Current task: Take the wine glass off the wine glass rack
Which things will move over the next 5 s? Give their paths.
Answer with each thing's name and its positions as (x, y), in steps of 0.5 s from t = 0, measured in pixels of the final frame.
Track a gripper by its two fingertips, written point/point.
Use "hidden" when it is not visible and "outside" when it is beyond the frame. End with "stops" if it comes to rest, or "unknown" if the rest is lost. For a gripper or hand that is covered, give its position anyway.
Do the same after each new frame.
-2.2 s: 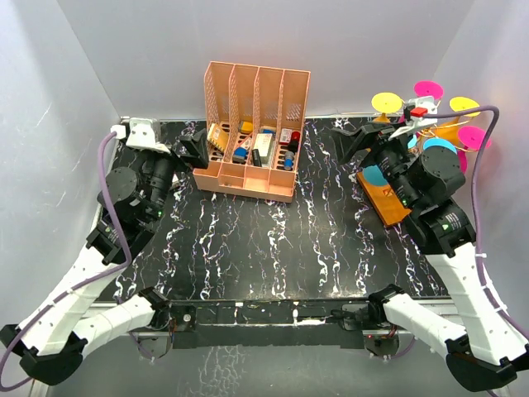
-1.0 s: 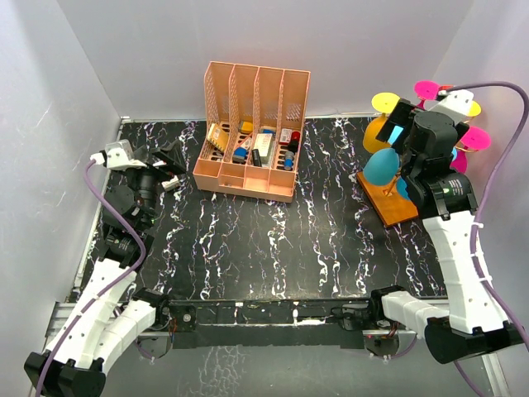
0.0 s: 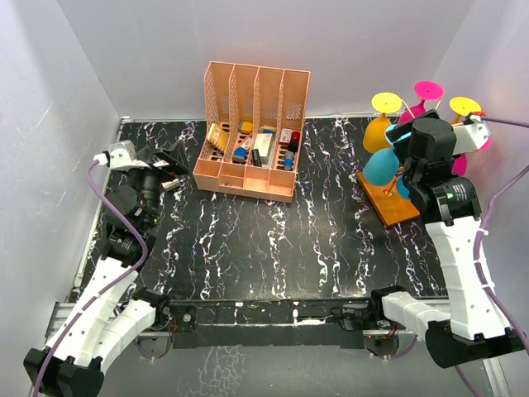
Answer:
blue wine glass: (387, 158) (387, 158) (387, 158) (390, 158) (400, 161) (395, 158) (390, 152) (395, 150) (403, 152) (375, 161) (333, 153)
robot's left gripper: (149, 146)/(181, 139) (149, 146)/(181, 139) (149, 147)/(181, 141) (149, 147)/(181, 141) (150, 147)/(182, 141) (150, 147)/(182, 141) (149, 147)/(181, 140) (150, 147)/(182, 141) (152, 147)/(184, 141) (155, 147)/(187, 142) (195, 151)/(223, 150)
robot's right gripper: (400, 126)/(413, 147) (398, 132)/(409, 150) (401, 135)/(409, 151) (402, 136)/(405, 144) (405, 133)/(406, 137) (398, 133)/(398, 136) (395, 126)/(395, 128) (402, 125)/(402, 128) (415, 131)/(414, 134) (398, 143)/(398, 145) (341, 141)/(341, 143)

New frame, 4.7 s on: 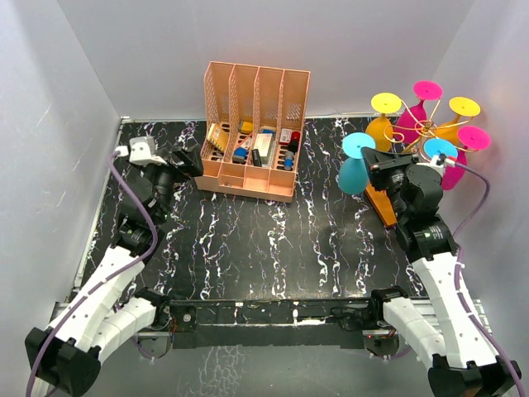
blue wine glass: (355, 165) (314, 142) (300, 130) (289, 137) (280, 143) (264, 160) (231, 182) (188, 208) (163, 221) stops
robot's left gripper: (167, 148)/(198, 144) (228, 150)/(246, 152) (261, 153)/(254, 148) (264, 150)/(253, 145) (261, 146)/(257, 145) (253, 159)/(253, 158) (212, 178)/(213, 177) (176, 214)/(177, 214) (172, 211)/(174, 210) (163, 215)/(173, 212) (145, 203)/(175, 192)
robot's right gripper: (365, 148)/(365, 149) (330, 130)/(330, 131) (328, 116)/(327, 116) (320, 125)/(319, 126) (319, 127)/(316, 129) (321, 149)/(325, 159) (317, 179)/(337, 180) (307, 193)/(325, 184) (301, 199)/(314, 183) (301, 197)/(314, 181) (301, 193)/(314, 177)

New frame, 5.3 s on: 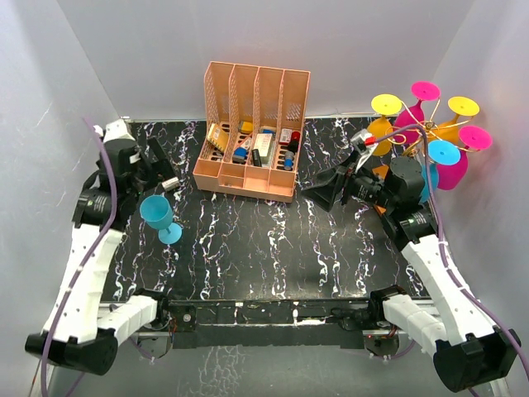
yellow wine glass: (380, 127) (380, 127) (380, 127) (380, 127) (380, 127) (380, 127) (380, 127) (383, 127) (389, 126) (393, 125) (396, 124)
robot's left gripper: (135, 178)/(168, 164) (146, 109)/(178, 105) (177, 122)/(208, 125) (193, 136)/(225, 144) (194, 137)/(227, 145) stops
robot's right gripper: (302, 189)/(316, 173) (308, 178)/(325, 164) (327, 139)/(355, 133) (364, 95)/(397, 107) (390, 99)/(414, 111) (390, 102)/(408, 111) (390, 103)/(407, 113) (388, 103)/(403, 111) (393, 102)/(399, 106) (394, 100)/(399, 103) (394, 99)/(397, 101)

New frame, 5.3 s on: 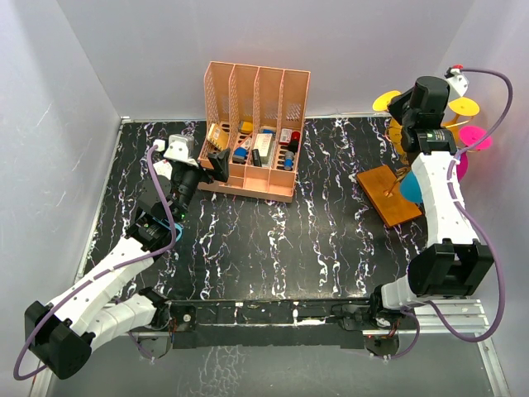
yellow wine glass: (398, 123) (394, 125) (394, 126) (392, 125) (372, 133) (329, 131) (301, 144) (292, 144) (282, 140) (268, 138) (263, 144)
robot's left gripper: (195, 140)/(229, 147) (195, 140)/(229, 148) (194, 140)/(228, 147) (193, 140)/(227, 146) (193, 141)/(227, 147) (195, 143)/(229, 150) (203, 154)/(235, 157) (210, 155)/(236, 155) (238, 147)/(243, 144) (247, 150)/(237, 146) (243, 147)/(237, 143)
robot's right gripper: (396, 98)/(398, 100) (399, 98)/(400, 100) (411, 101)/(411, 104) (413, 101)/(414, 103) (380, 108)/(381, 110) (342, 112)/(342, 113) (309, 131)/(309, 131) (300, 133)/(301, 133) (301, 122)/(300, 123) (295, 120)/(294, 121) (295, 124)/(294, 124)

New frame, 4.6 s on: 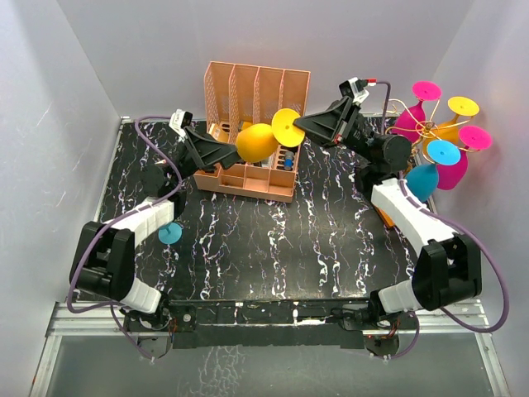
yellow wine glass: (265, 138) (261, 146) (254, 155) (239, 187) (210, 210) (198, 211) stops
pink wine glass: (413, 115) (412, 116) (407, 118) (403, 120) stops
blue wine glass: (427, 173) (429, 174) (437, 177) stops
robot's left gripper: (247, 149)/(236, 145) (242, 146)/(237, 143) (239, 152)/(238, 152) (231, 176)/(231, 176) (215, 200)/(216, 199) (204, 205)/(205, 205) (198, 205)/(208, 205) (197, 158)/(222, 157) (209, 126)/(236, 130) (214, 143)/(245, 154) (217, 152)/(250, 164)
robot's right gripper: (295, 119)/(294, 120) (295, 124)/(294, 125) (300, 139)/(309, 143) (313, 148)/(334, 144) (310, 151)/(331, 146) (312, 146)/(333, 143) (317, 138)/(341, 140) (341, 122)/(372, 120) (421, 130)/(462, 146) (425, 112)/(467, 129) (388, 95)/(420, 100)

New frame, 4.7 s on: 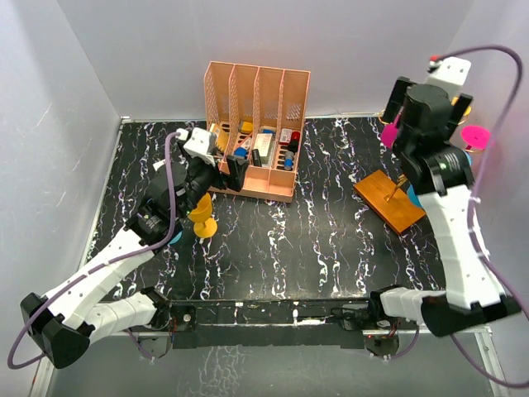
pink wine glass: (403, 120) (403, 120) (403, 120) (403, 120) (402, 119) (401, 118) (400, 116) (399, 113) (401, 109) (407, 109) (412, 112)
robot's right gripper: (403, 103)/(441, 115) (382, 97)/(409, 97) (386, 93)/(409, 88) (391, 92)/(412, 88) (397, 94)/(413, 91) (401, 93)/(412, 91) (407, 88)/(411, 88) (413, 85)/(416, 85) (421, 85)/(424, 84) (425, 88)/(427, 87) (430, 91)/(433, 91)

